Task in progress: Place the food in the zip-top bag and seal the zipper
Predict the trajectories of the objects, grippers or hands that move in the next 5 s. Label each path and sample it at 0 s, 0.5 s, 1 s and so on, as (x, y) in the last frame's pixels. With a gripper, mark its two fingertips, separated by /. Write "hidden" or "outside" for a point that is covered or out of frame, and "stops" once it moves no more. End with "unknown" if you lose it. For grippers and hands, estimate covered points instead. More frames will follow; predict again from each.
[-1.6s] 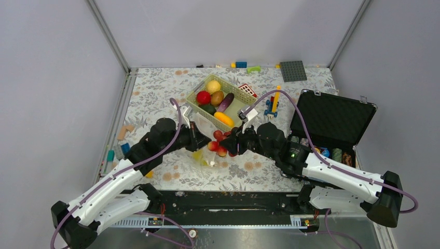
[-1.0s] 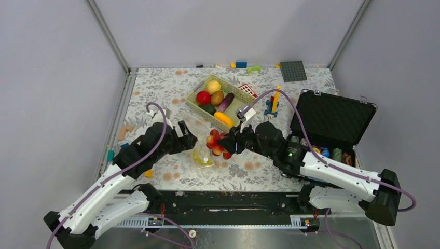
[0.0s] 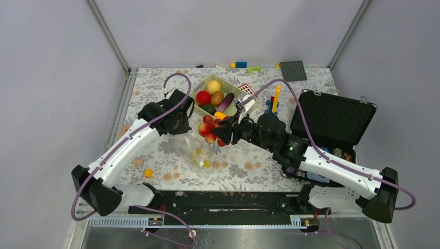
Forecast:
clear zip-top bag: (197, 149) (192, 148) (186, 148) (189, 148) (202, 149) (213, 156) (212, 156) (212, 155) (212, 153) (211, 150) (206, 145)
bunch of red lychees: (211, 130) (205, 135) (199, 141) (201, 140) (215, 132) (223, 134) (208, 152) (210, 153) (214, 149) (211, 147) (211, 142)
small yellow-green fruit: (201, 158) (193, 155) (184, 152) (185, 150) (204, 151) (219, 159) (219, 167) (219, 166) (220, 164) (218, 162) (209, 152)
robot's left gripper: (184, 130)/(184, 130) (182, 138)/(183, 138) (188, 137)/(188, 137) (191, 137)/(191, 137) (199, 134)/(200, 134) (210, 141)/(210, 141) (209, 143)/(209, 143) (208, 143)/(209, 143) (208, 143)/(208, 143) (208, 140)/(208, 140) (206, 137)/(207, 137)
robot's right gripper: (212, 129)/(217, 123) (194, 135)/(198, 130) (199, 142)/(203, 138) (204, 140)/(210, 136) (218, 128)/(224, 122) (228, 139)/(232, 131) (213, 156)/(214, 147) (211, 152)/(213, 146) (221, 147)/(226, 142) (206, 147)/(212, 142) (207, 144)/(214, 142)

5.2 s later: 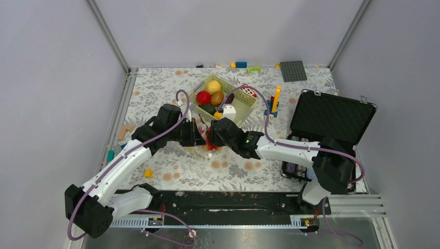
clear zip-top bag: (203, 143) (206, 148) (209, 152) (209, 152) (208, 151) (209, 151) (210, 151) (210, 151) (211, 152) stops
small yellow-green fruit: (205, 147) (207, 153) (207, 158) (212, 157) (217, 156) (219, 156) (220, 157) (221, 156) stops
robot's left gripper: (206, 143)/(206, 143) (206, 144)/(206, 144) (216, 143)/(217, 143) (197, 148)/(210, 146) (196, 152)/(210, 152) (197, 155)/(206, 155) (196, 155)/(202, 155) (197, 150)/(204, 150) (201, 151)/(207, 152) stops
robot's right gripper: (209, 136)/(216, 135) (204, 139)/(210, 138) (216, 137)/(223, 136) (211, 144)/(217, 143) (206, 143)/(212, 144) (203, 144)/(209, 145) (203, 145)/(209, 146) (219, 134)/(235, 132) (222, 133)/(236, 132) (211, 144)/(221, 141) (208, 147)/(217, 143)

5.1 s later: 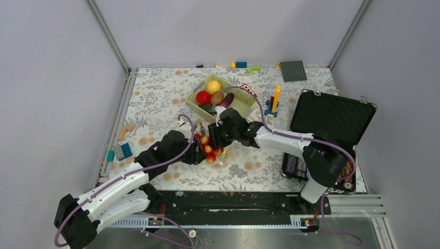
clear zip-top bag: (214, 153) (217, 146) (220, 140) (225, 138) (224, 138) (223, 138) (223, 140) (223, 142) (218, 142) stops
bunch of red lychees: (209, 148) (216, 141) (222, 137) (230, 134) (227, 136) hidden (224, 142) (223, 142) (219, 143) stops
small yellow-green fruit: (223, 155) (229, 151) (233, 150) (238, 146) (236, 146) hidden hidden hidden hidden hidden hidden
robot's left gripper: (200, 154)/(206, 156) (198, 148)/(204, 149) (200, 139)/(206, 139) (198, 139)/(198, 139) (207, 140)/(208, 140) (208, 138)/(208, 138) (209, 137)/(209, 137) (208, 138)/(208, 138) (209, 140)/(209, 140) stops
robot's right gripper: (208, 146)/(215, 143) (224, 136)/(224, 136) (228, 133)/(228, 133) (245, 131)/(245, 131) (234, 133)/(234, 133) (230, 126)/(230, 126) (227, 133)/(234, 131) (224, 142)/(241, 136) (222, 154)/(234, 148) (210, 156)/(214, 153) (209, 150)/(216, 146)

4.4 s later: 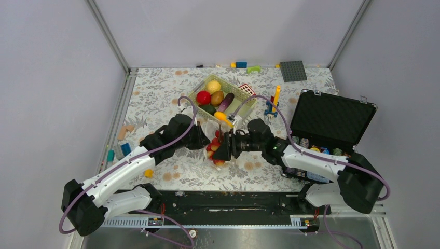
robot's left gripper: (209, 141)/(210, 141) (209, 142)/(209, 142) (209, 143)/(209, 143) (209, 144)/(210, 144) (210, 145)/(211, 145) (212, 146)/(212, 146) (211, 145)/(212, 145) (208, 145)/(208, 145) (206, 148)/(207, 148) (198, 145)/(198, 145) (195, 140)/(195, 140)
robot's right gripper: (212, 157)/(216, 153) (208, 150)/(215, 147) (227, 156)/(235, 149) (229, 163)/(236, 154) (223, 159)/(226, 153) (213, 151)/(219, 147) (219, 145)/(227, 142) (216, 144)/(232, 133) (210, 138)/(226, 128) (224, 127)/(236, 121) (237, 129)/(245, 125)

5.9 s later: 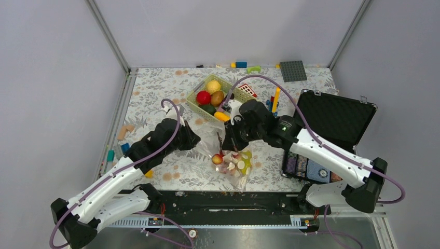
clear zip-top bag: (228, 162) (215, 143) (207, 143) (196, 142) (196, 142) (192, 140) (188, 141) (185, 141) (182, 140) (184, 138) (188, 136)
bunch of red lychees: (227, 160) (213, 144) (205, 143) (193, 144) (191, 145) (188, 143) (183, 144) (178, 145) (175, 144) (178, 142) (183, 140)
small yellow-green fruit: (245, 162) (221, 138) (213, 140) (199, 142) (196, 144) (192, 141) (187, 143) (181, 144) (178, 143) (182, 142) (188, 140)
orange-yellow mango: (223, 119) (223, 119) (223, 119) (223, 119) (223, 119) (224, 119) (226, 119) (228, 120) (230, 119) (222, 113) (210, 105)
robot's left gripper: (199, 138)/(200, 138) (197, 141)/(197, 141) (193, 139)/(193, 139) (175, 129)/(176, 129) (183, 126)/(183, 126) (170, 122)/(170, 122) (165, 123)/(165, 123) (175, 124)/(175, 124) (174, 120)/(174, 120) stops
robot's right gripper: (223, 147)/(223, 147) (237, 136)/(237, 136) (223, 138)/(223, 138) (214, 136)/(215, 135) (213, 132)/(227, 123) (219, 104)/(233, 99) (219, 114)/(232, 107) (221, 123)/(232, 116) (228, 123)/(235, 118) (225, 110)/(233, 106) (208, 115)/(213, 108)

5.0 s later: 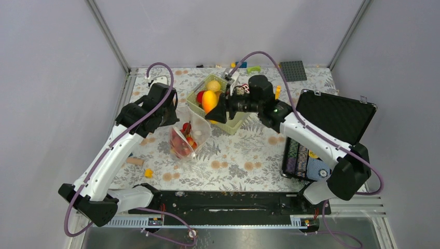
clear zip-top bag: (188, 136) (186, 136) (184, 136) (181, 136) (174, 134) (170, 135) stops
bunch of red lychees: (183, 140) (183, 141) (182, 142) (179, 141) (169, 136) (166, 139) stops
orange-yellow mango: (210, 105) (191, 117) (188, 129) (183, 140) (173, 143) stops
purple eggplant: hidden hidden (225, 104) (225, 104) (225, 104) (225, 104) (225, 105) (225, 107) (226, 107) (227, 107) (231, 113)
robot's left gripper: (172, 117)/(173, 117) (173, 118)/(174, 118) (172, 119)/(172, 119) (170, 118)/(170, 118) (156, 117)/(157, 117) stops
robot's right gripper: (205, 116)/(210, 109) (183, 130)/(189, 121) (188, 143)/(196, 135) (189, 145)/(202, 131) (207, 109)/(225, 103) (217, 95)/(234, 99) (218, 95)/(231, 103) (221, 103)/(232, 111) (220, 100)/(230, 108) (224, 103)/(230, 109) (230, 110)/(235, 114)

